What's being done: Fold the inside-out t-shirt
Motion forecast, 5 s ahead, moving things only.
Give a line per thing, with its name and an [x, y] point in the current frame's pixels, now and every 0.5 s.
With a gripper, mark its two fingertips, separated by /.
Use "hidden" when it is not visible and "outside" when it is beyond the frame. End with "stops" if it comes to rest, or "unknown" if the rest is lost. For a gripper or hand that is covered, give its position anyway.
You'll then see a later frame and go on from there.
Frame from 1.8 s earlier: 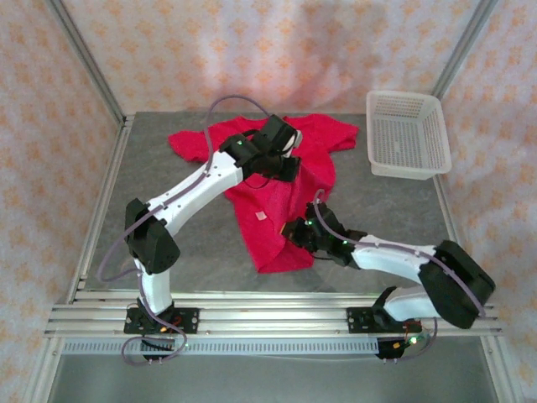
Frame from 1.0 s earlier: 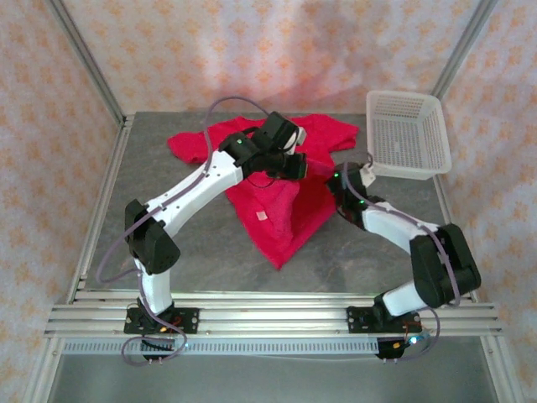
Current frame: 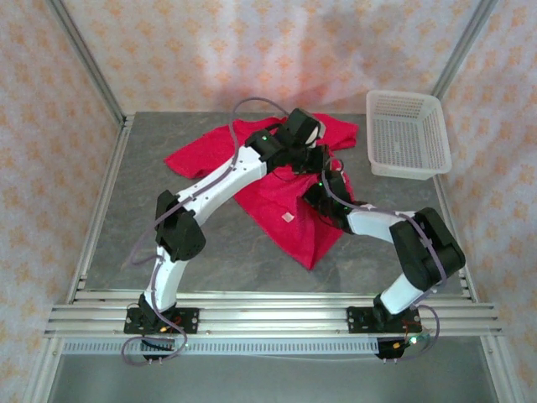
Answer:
red t-shirt: [273, 177] [277, 174] [274, 159] [275, 160] [286, 183] [297, 201] [300, 203] [300, 203] [292, 197] [289, 198] [291, 201]
robot's left gripper: [327, 167]/[328, 167] [330, 155]/[331, 155] [331, 144]/[332, 144] [306, 130]/[307, 130] [250, 132]/[251, 132] [231, 189]/[231, 189] [244, 180]/[245, 180] [243, 177]/[244, 177] [217, 167]/[218, 166] [238, 172]/[253, 169] [290, 197]/[302, 192]
robot's right gripper: [307, 191]/[308, 192] [299, 188]/[302, 191] [260, 151]/[275, 166] [270, 172]/[270, 172] [304, 180]/[305, 180] [338, 128]/[338, 128] [290, 189]/[301, 192] [294, 196]/[301, 195] [347, 141]/[347, 141] [324, 173]/[325, 174] [325, 175]/[326, 176]

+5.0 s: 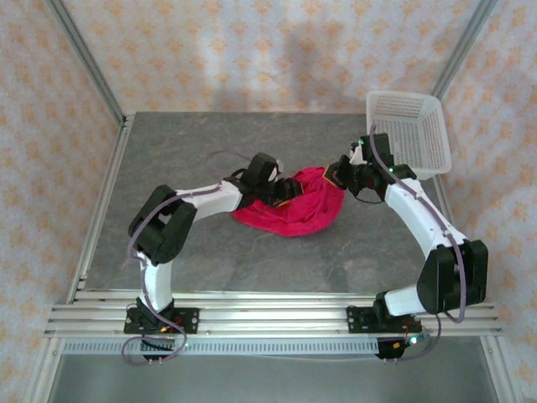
red t-shirt: [291, 201] [290, 199] [294, 200] [300, 201] [305, 203] [308, 203] [308, 199] stops
robot's left gripper: [290, 197]/[302, 192] [296, 176]/[307, 171] [293, 179]/[311, 174] [285, 162]/[286, 161] [276, 122]/[276, 122] [300, 181]/[325, 186] [305, 195]/[315, 198] [302, 164]/[303, 164] [298, 160]/[303, 160] [295, 181]/[313, 187] [296, 182]/[311, 189]
robot's right gripper: [325, 175]/[326, 176] [327, 181]/[328, 181] [333, 185]/[333, 186] [341, 189]/[341, 189] [351, 187]/[352, 187] [350, 187]/[350, 187] [349, 186]/[349, 187] [350, 188]/[351, 188] [354, 184]/[354, 184] [350, 185]/[350, 185] [345, 188]/[345, 188]

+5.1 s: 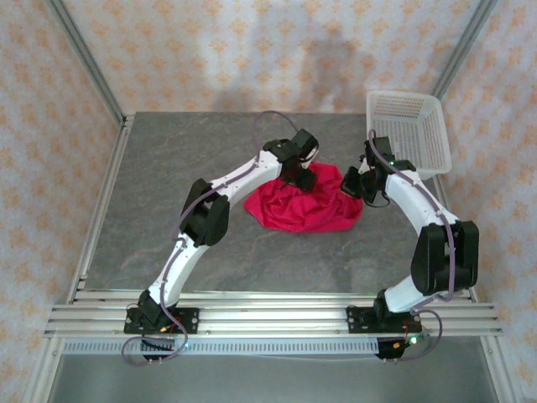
red t-shirt: [305, 198] [301, 196] [299, 195] [296, 194] [294, 193] [298, 179] [300, 187] [297, 193] [300, 188] [301, 187] [299, 198]
robot's left gripper: [295, 179]/[308, 185] [294, 167]/[294, 168] [276, 138]/[277, 138] [283, 182]/[284, 182] [282, 178]/[283, 178] [257, 165]/[257, 164] [256, 174]/[261, 172] [289, 190]/[309, 193] [309, 203]/[309, 203] [276, 149]/[277, 149] [281, 195]/[281, 195]
robot's right gripper: [344, 190]/[344, 191] [349, 192]/[349, 192] [363, 167]/[364, 167] [336, 186]/[346, 191] [310, 192]/[315, 195] [339, 148]/[339, 149] [354, 172]/[354, 172] [349, 165]/[349, 166] [351, 165]/[351, 165] [355, 179]/[356, 179] [329, 183]/[332, 184]

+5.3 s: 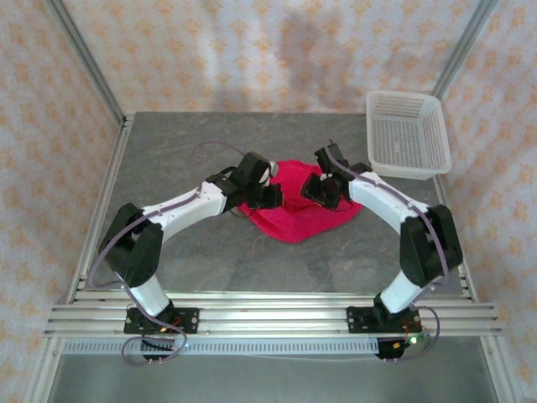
robot's left gripper: [281, 201]/[282, 201] [269, 191]/[269, 191] [271, 175]/[272, 175] [272, 188]/[273, 188] [272, 189]/[273, 189] [272, 186]/[273, 186] [264, 181]/[281, 182] [285, 195]/[302, 197] [297, 184]/[298, 184] [300, 161]/[300, 161] [296, 164]/[297, 164]
robot's right gripper: [305, 195]/[316, 200] [316, 169]/[316, 169] [337, 150]/[337, 150] [325, 175]/[329, 177] [303, 197]/[312, 202] [305, 180]/[306, 180] [311, 161]/[311, 161] [307, 166]/[307, 166] [308, 167]/[308, 168] [314, 172]/[321, 178] [321, 182]/[330, 190]

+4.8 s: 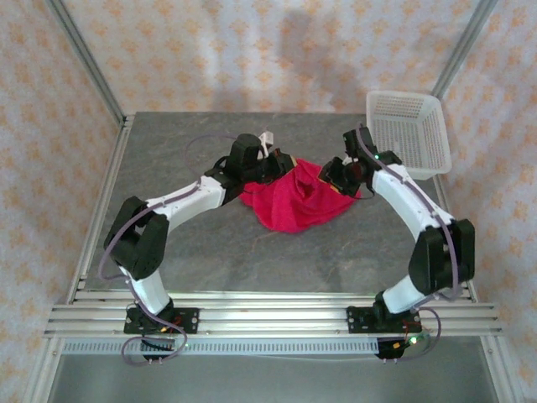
robot's left gripper: [295, 163]/[295, 163] [297, 164]/[298, 164] [297, 164]/[298, 164] [280, 170]/[293, 164] [293, 181]/[312, 182] [300, 178]/[301, 178] [290, 171]/[290, 171] [268, 184]/[272, 183] [271, 193]/[288, 194] [264, 220]/[285, 223] [282, 214]/[284, 214]
robot's right gripper: [323, 179]/[332, 186] [308, 181]/[316, 193] [304, 173]/[305, 174] [312, 144]/[312, 145] [306, 153]/[306, 153] [312, 149]/[319, 159] [313, 174]/[319, 183] [324, 186]/[324, 186] [311, 197]/[311, 198] [309, 179]/[309, 179] [311, 180]/[311, 181]

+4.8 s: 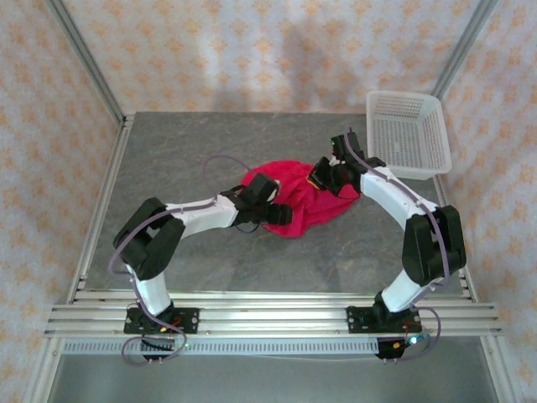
red t-shirt: [295, 196] [295, 196] [295, 196] [295, 196] [295, 196] [295, 196] [295, 196] [296, 196] [292, 182] [269, 146] [267, 141]
robot's left gripper: [271, 215]/[289, 217] [288, 179]/[289, 179] [279, 181]/[280, 181] [284, 181]/[285, 180] [277, 179]/[288, 174] [223, 190]/[236, 182] [229, 199]/[239, 192] [237, 194]/[244, 187] [240, 174]/[240, 174] [186, 121]/[186, 121] [175, 106]/[176, 106]
robot's right gripper: [310, 180]/[310, 181] [317, 200]/[317, 200] [315, 186]/[321, 190] [292, 181]/[300, 189] [295, 170]/[295, 170] [343, 160]/[343, 160] [276, 189]/[286, 196] [262, 173]/[269, 181] [298, 158]/[299, 159] [365, 104]/[366, 105] [385, 95]/[385, 96]

